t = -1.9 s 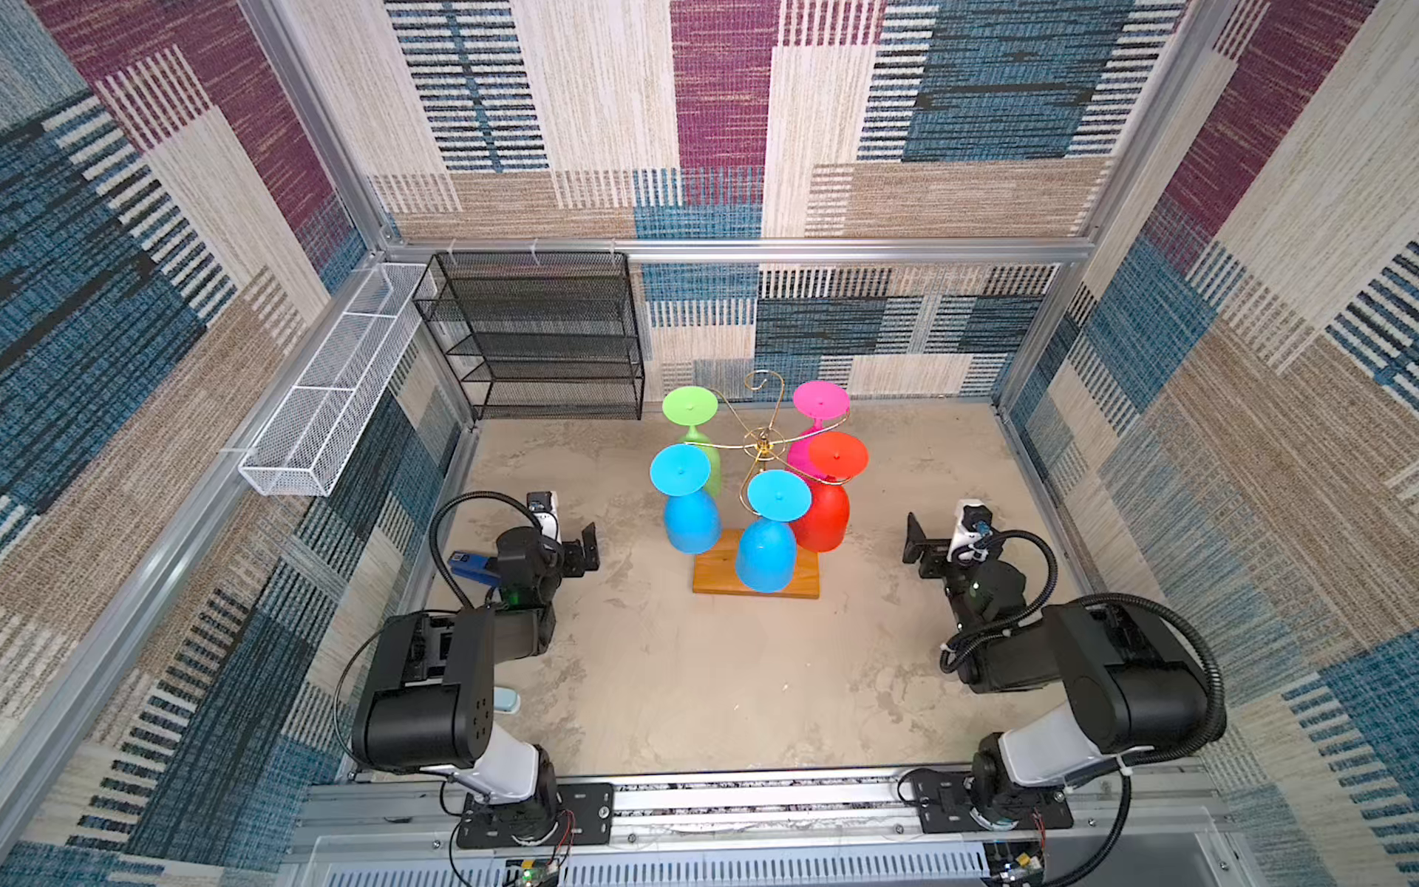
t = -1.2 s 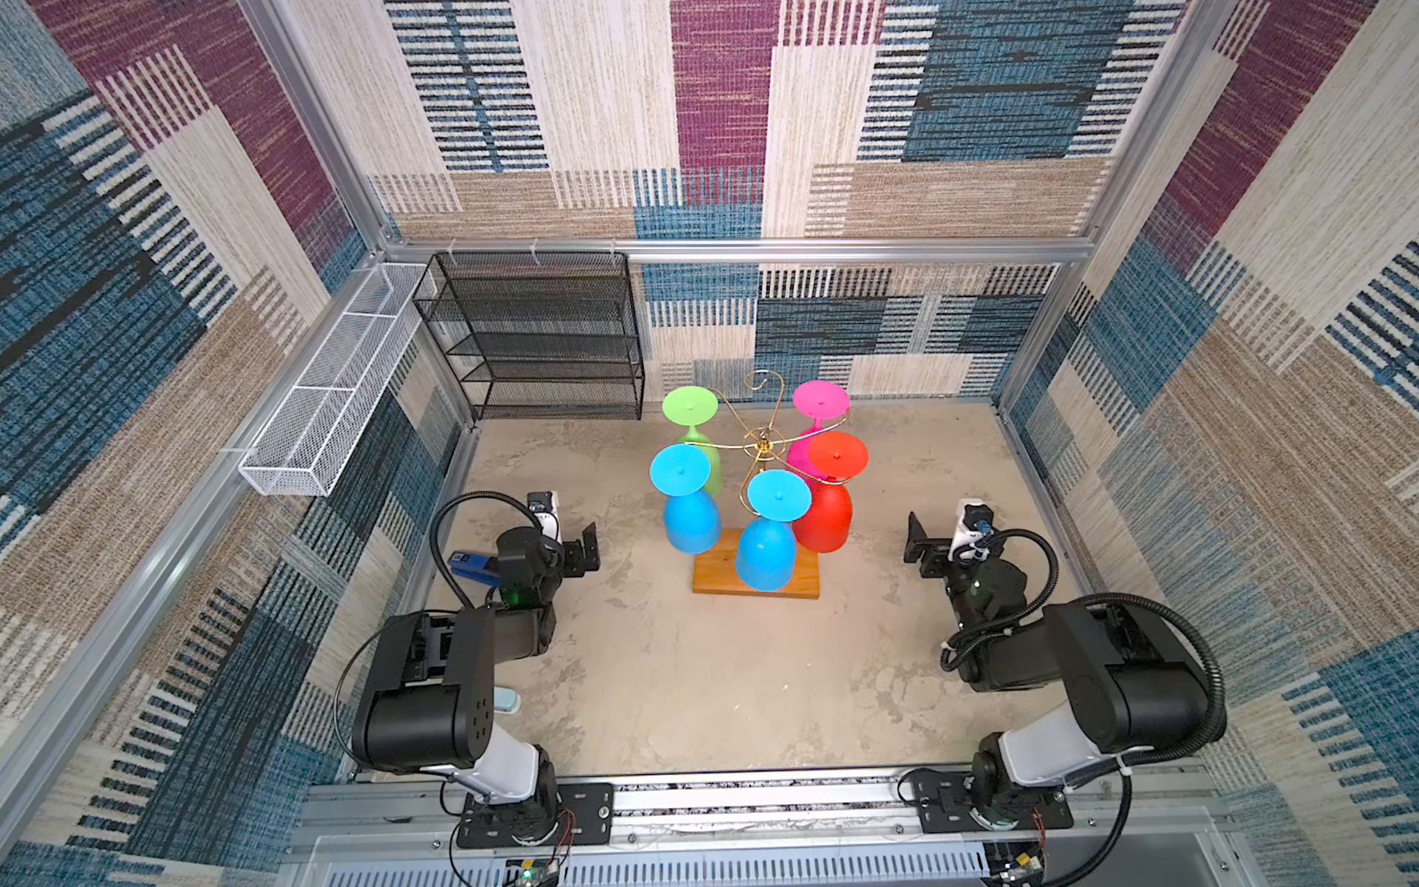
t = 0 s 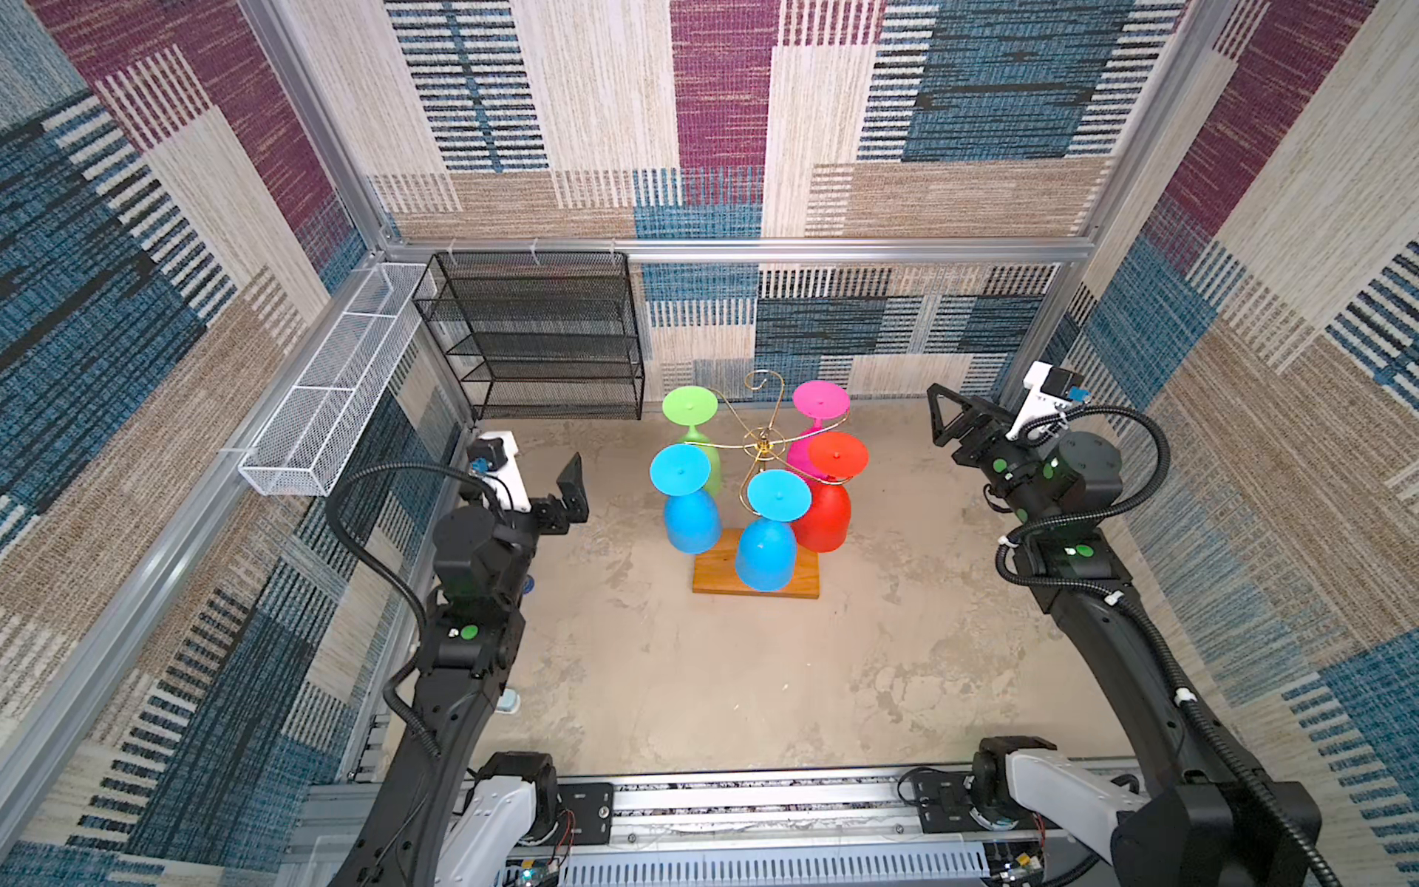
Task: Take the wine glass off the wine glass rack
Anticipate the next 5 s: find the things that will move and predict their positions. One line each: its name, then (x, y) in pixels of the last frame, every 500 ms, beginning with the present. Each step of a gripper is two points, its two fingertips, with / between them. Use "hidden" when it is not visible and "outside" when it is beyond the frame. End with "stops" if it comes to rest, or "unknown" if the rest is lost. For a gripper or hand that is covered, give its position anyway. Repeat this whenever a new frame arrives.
left gripper: (576, 455)/(528, 461) (543, 432)/(521, 443) (546, 442)/(535, 445) stops
right gripper: (931, 388)/(940, 388) (931, 419)/(933, 412) (901, 451)/(905, 443) (871, 463)/(876, 455) (856, 448)/(860, 441) (851, 443)/(856, 437) (853, 438)/(858, 431) (851, 437)/(856, 430) (856, 446)/(860, 439) stops

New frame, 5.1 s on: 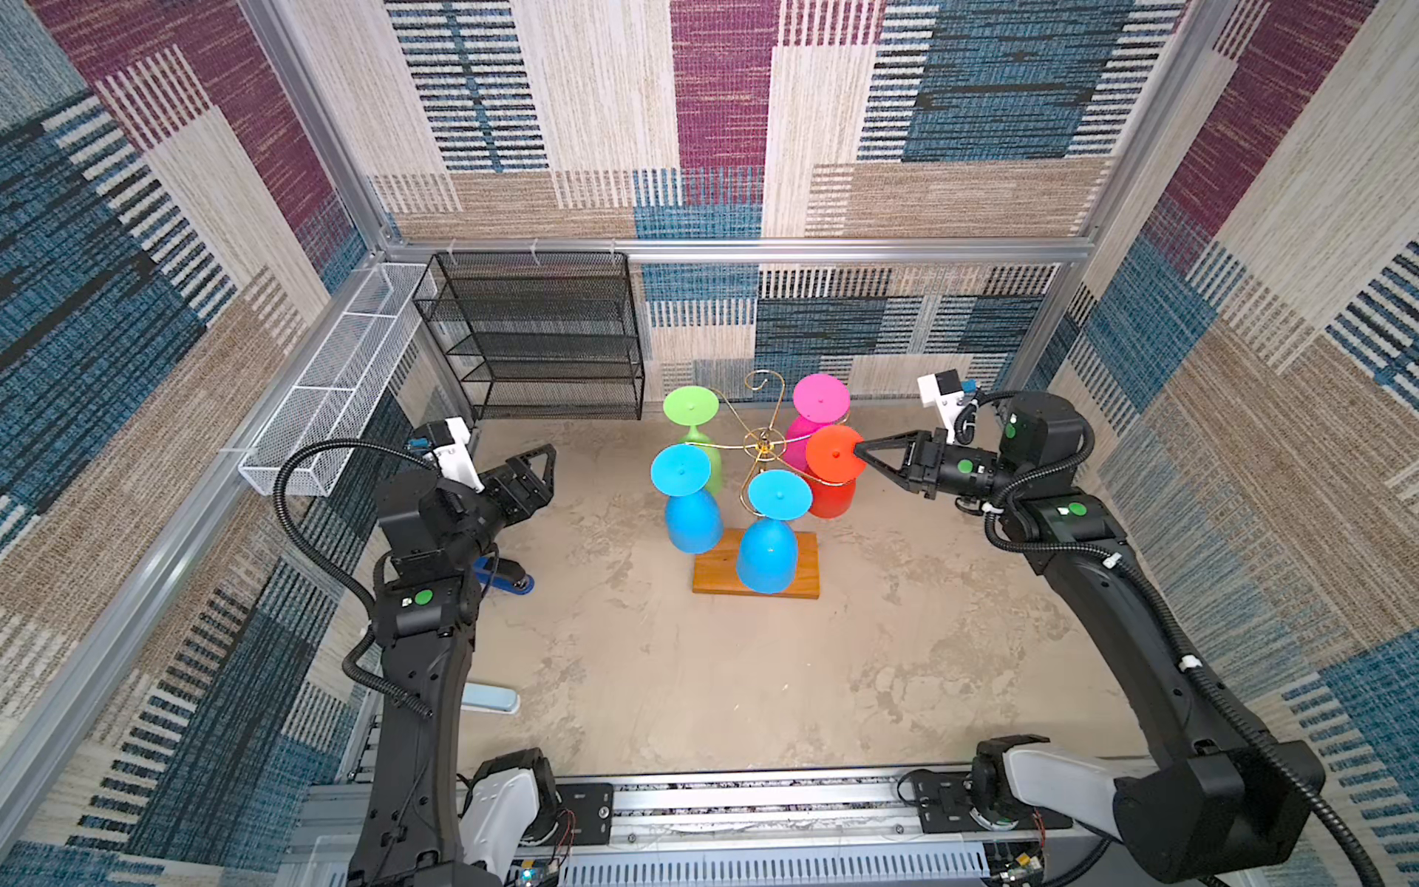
red wine glass: (831, 475) (831, 472) (834, 475) (834, 483) (829, 485) (828, 471) (827, 457) (846, 455) (900, 437) (933, 337) (827, 299)
left gripper: (554, 446)/(548, 446) (554, 446)/(548, 446) (554, 446)/(548, 446) (554, 447)/(548, 446) (554, 448)/(548, 446) (554, 448)/(548, 447) (554, 448)/(548, 448) (554, 448)/(548, 448) (557, 443)/(550, 441) (596, 379)/(590, 375) (696, 350)/(692, 344)
right gripper: (854, 450)/(858, 443) (856, 450)/(860, 443) (858, 452)/(862, 446) (858, 461)/(862, 454) (853, 463)/(858, 456) (852, 450)/(856, 443) (850, 437)/(854, 430) (867, 438)/(872, 431) (920, 426)/(925, 419) (944, 339)/(951, 333) (843, 317)/(849, 310)

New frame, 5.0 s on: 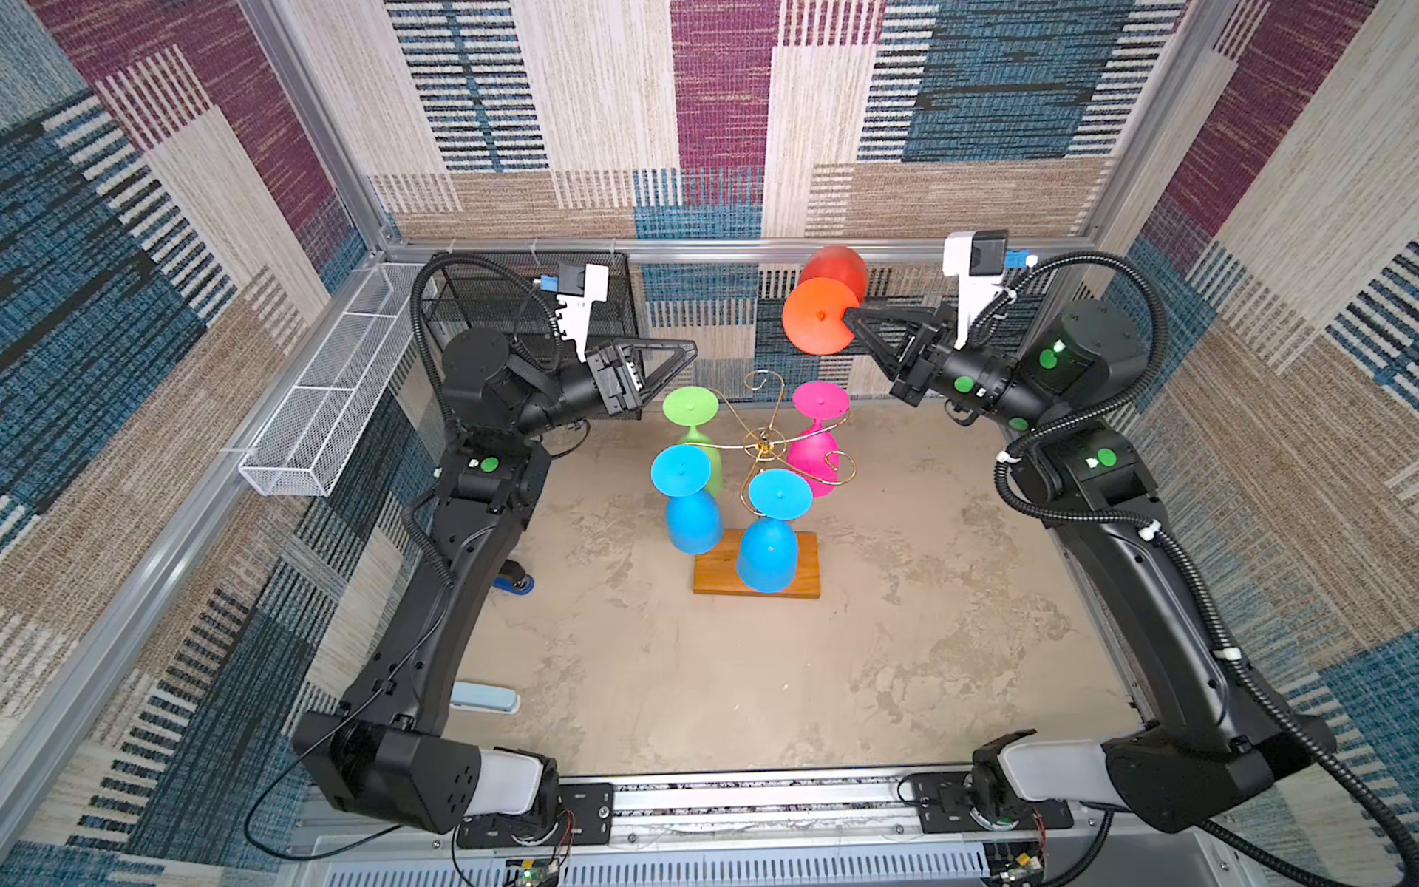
red wine glass: (827, 299) (765, 312) (730, 326) (718, 319) (698, 302) (685, 305) (689, 308) (687, 308) (689, 308) (711, 310) (746, 314)
left gripper: (696, 350)/(692, 344) (717, 349)/(712, 341) (726, 348)/(721, 339) (713, 332)/(709, 324) (689, 307)/(684, 301) (675, 305)/(670, 298) (676, 302)/(672, 295) (668, 298)/(664, 291) (663, 296)/(658, 287) (662, 302)/(649, 291) (664, 313)/(637, 298)
right gripper: (843, 317)/(849, 310) (782, 330)/(787, 323) (748, 339)/(752, 332) (754, 356)/(772, 333) (760, 385)/(809, 347) (728, 376)/(787, 341) (674, 350)/(725, 288) (659, 347)/(718, 296) (660, 348)/(718, 300) (682, 351)/(739, 310) (717, 355)/(773, 323)

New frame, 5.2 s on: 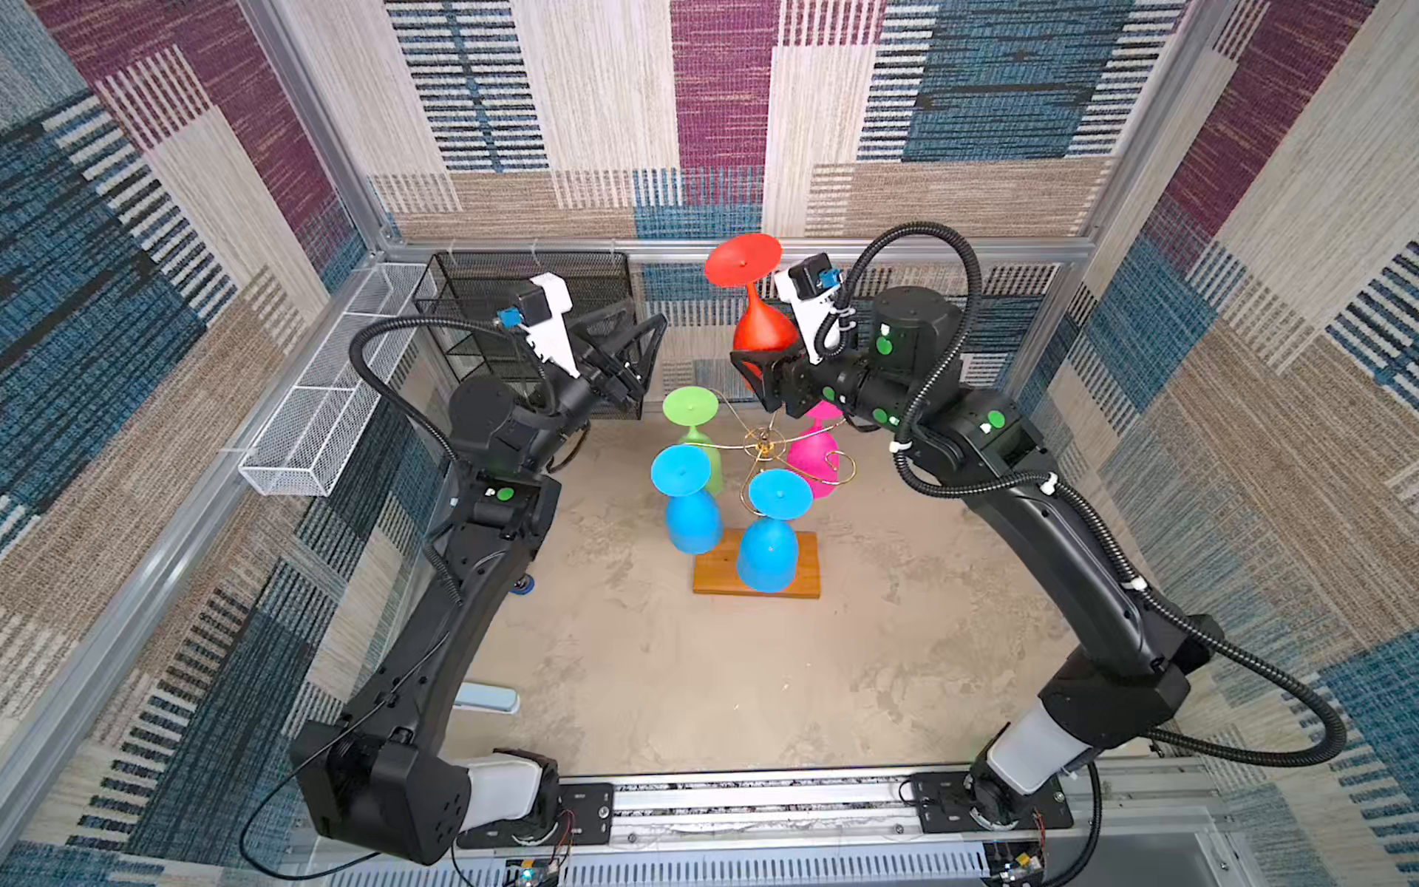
red wine glass: (760, 315) (751, 326) (736, 343) (719, 357) (717, 359) (724, 356) (727, 348) (702, 338) (707, 344) (710, 343) (727, 338)
left gripper: (665, 317)/(632, 302) (692, 326)/(651, 288) (694, 329)/(662, 292) (695, 330)/(677, 303) (687, 321)/(680, 308) (676, 313)/(671, 305) (654, 306)/(649, 298) (627, 310)/(620, 301) (632, 315)/(625, 308) stops
right gripper: (732, 357)/(787, 328) (727, 366)/(782, 336) (715, 382)/(770, 350) (701, 394)/(754, 360) (698, 398)/(752, 361) (709, 400)/(767, 361) (749, 397)/(805, 360) (802, 379)/(838, 353) (768, 367)/(788, 345) (762, 358)/(773, 341) (772, 352)/(781, 334)

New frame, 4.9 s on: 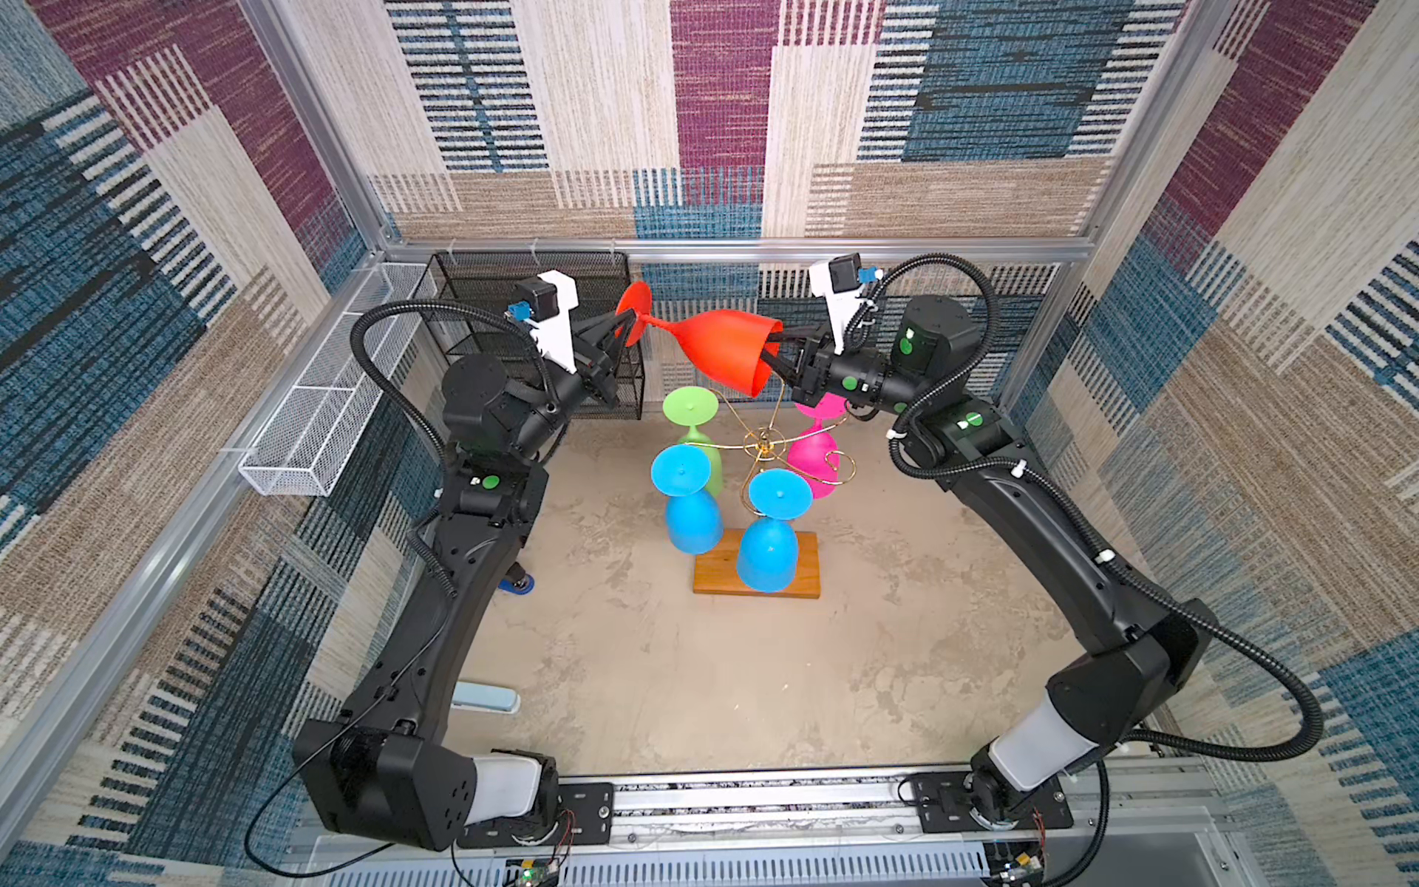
red wine glass: (714, 341) (779, 323) (844, 304) (881, 327) (876, 407) (872, 451) (870, 469) (866, 476) stops
left gripper: (636, 317)/(630, 310) (612, 340)/(589, 337) (589, 363)/(548, 363) (565, 389)/(513, 392) (552, 409)/(499, 411) (556, 412)/(502, 414) stops
right gripper: (760, 355)/(769, 337) (817, 343)/(826, 322) (873, 331)/(882, 306) (900, 348)/(908, 325) (886, 407)/(891, 390) (878, 442)/(884, 429) (874, 456)/(881, 447) (871, 455)/(881, 453) (872, 433)/(885, 437) (885, 381)/(900, 373) (850, 397)/(858, 387)

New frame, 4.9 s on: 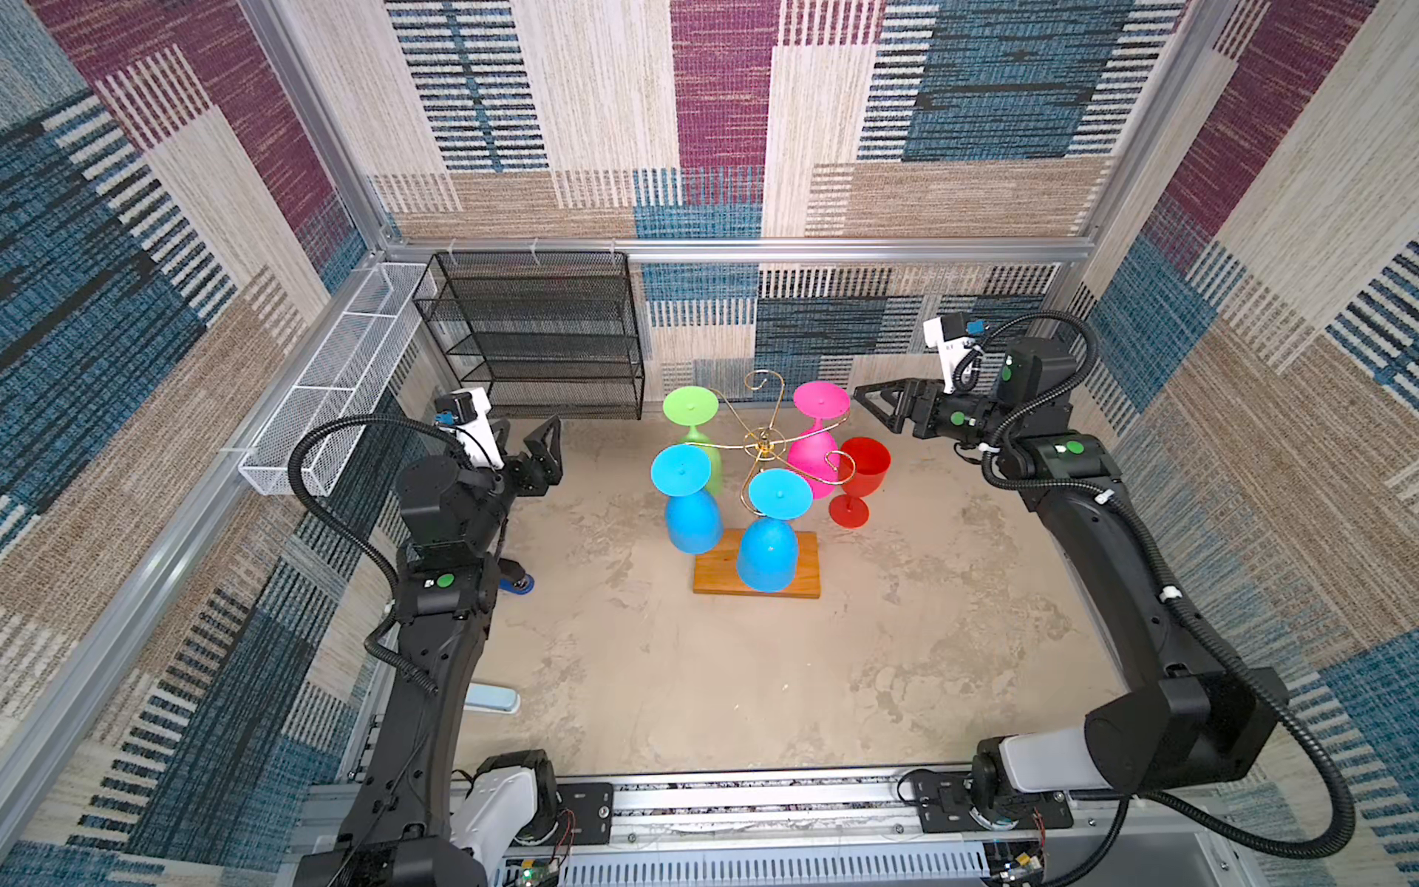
pink wine glass: (816, 443) (816, 443) (816, 443) (818, 447) (815, 444) (822, 424) (827, 412) (827, 412) (829, 412) (837, 413) (843, 415)
right gripper: (851, 397)/(860, 386) (843, 399)/(849, 392) (818, 395)/(825, 388) (824, 393)/(830, 386) (830, 392)/(834, 386) (830, 387)/(835, 381) (830, 384)/(834, 377) (831, 384)/(835, 377) (834, 383)/(838, 377) (844, 382)/(848, 375) (851, 384)/(856, 377)

